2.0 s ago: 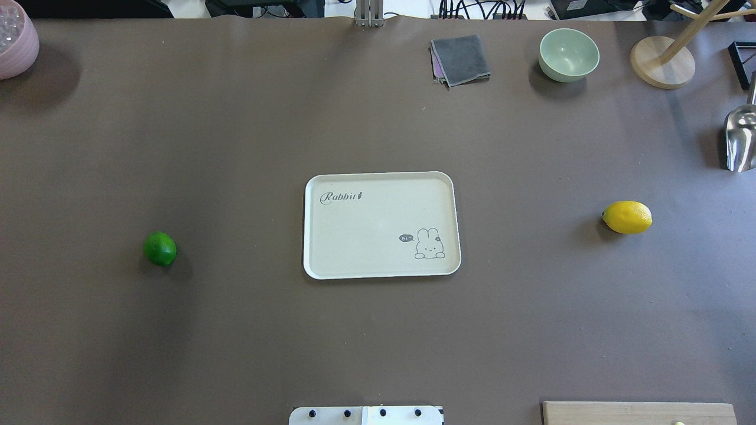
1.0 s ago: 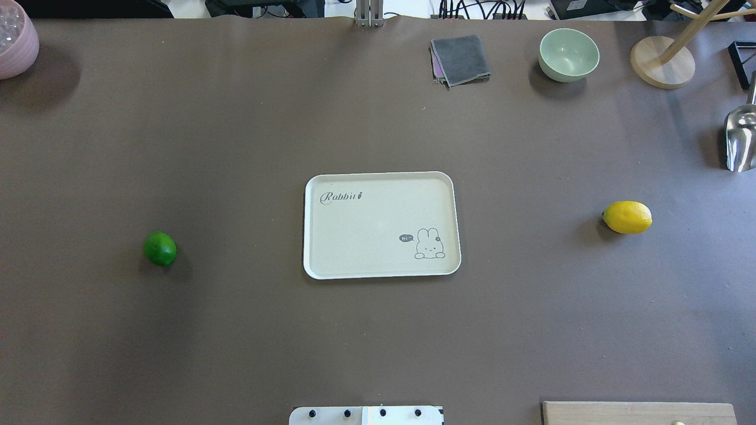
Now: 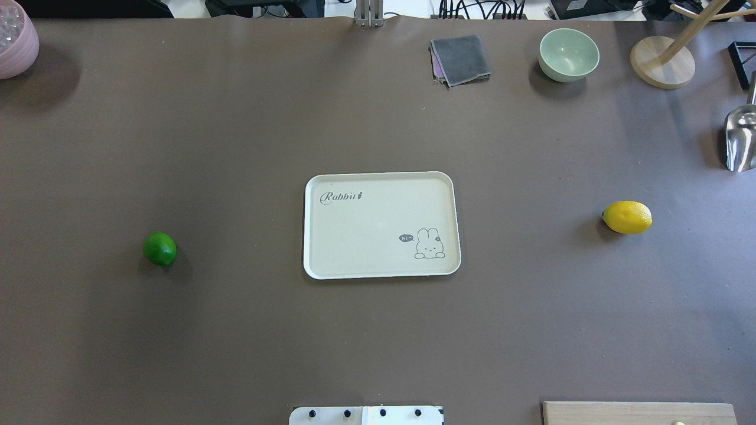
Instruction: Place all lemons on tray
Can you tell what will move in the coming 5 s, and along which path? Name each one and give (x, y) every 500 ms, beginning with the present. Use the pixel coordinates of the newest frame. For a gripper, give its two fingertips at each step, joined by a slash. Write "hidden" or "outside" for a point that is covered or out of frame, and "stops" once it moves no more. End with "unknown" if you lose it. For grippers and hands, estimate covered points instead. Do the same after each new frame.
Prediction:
green lime: (161, 249) (161, 249) (161, 249) (161, 249) (161, 249) (161, 249) (163, 250) (174, 249) (195, 243) (266, 224) (319, 217)
robot's left gripper: outside outside outside (56, 192)/(91, 195) (106, 238)/(144, 240) (130, 250)/(169, 252) (144, 244)/(182, 246) (158, 247)/(189, 250) (188, 240)/(208, 242) (270, 215)/(290, 214) (311, 216)/(332, 215)
robot's right gripper: outside (726, 150)/outside (655, 160)/(702, 153) (647, 162)/(694, 156) stops

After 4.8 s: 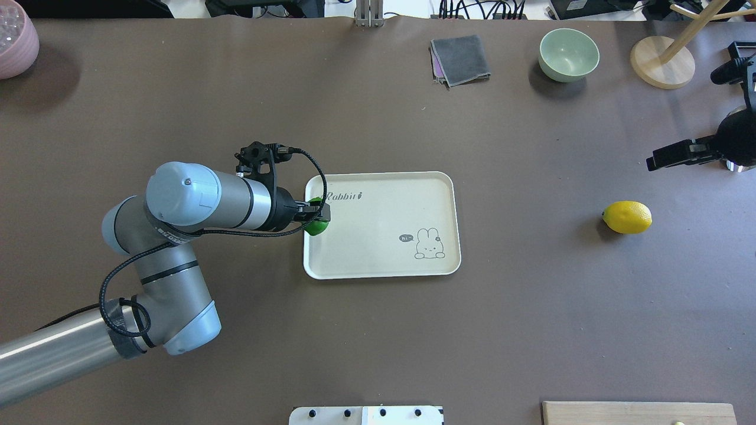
yellow lemon: (627, 217) (627, 217) (627, 217) (627, 217) (627, 217) (627, 217) (627, 217) (625, 216) (571, 203) (478, 209) (399, 220)
robot's left gripper: (306, 215)/(326, 214) (294, 214)/(332, 213) (215, 187)/(251, 191) (163, 173)/(198, 181) (92, 144)/(124, 157) (44, 133)/(76, 151) (39, 137)/(71, 155) stops
robot's right gripper: (650, 165)/(697, 159) (652, 167)/(699, 160) (667, 180)/(714, 171) (667, 184)/(706, 161) (658, 204)/(679, 164) (646, 223)/(658, 181) (630, 235)/(642, 195) (617, 234)/(627, 199) (578, 210)/(594, 187) (464, 209)/(490, 198) (384, 205)/(416, 202)

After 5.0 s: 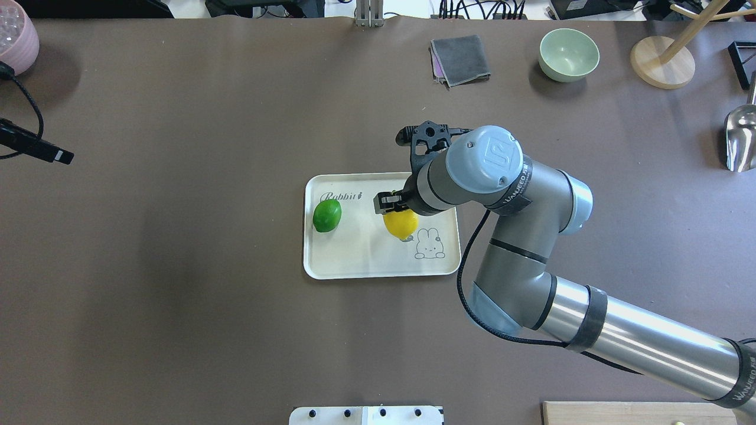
yellow lemon: (400, 220) (373, 224) (361, 228) (363, 232) stops
robot's left gripper: (38, 141)/(69, 158) (37, 142)/(69, 159) (6, 133)/(39, 149) outside outside outside outside outside outside outside outside
robot's right gripper: (386, 207)/(417, 203) (413, 165)/(458, 163) (568, 133)/(609, 122) outside outside outside outside outside outside outside outside

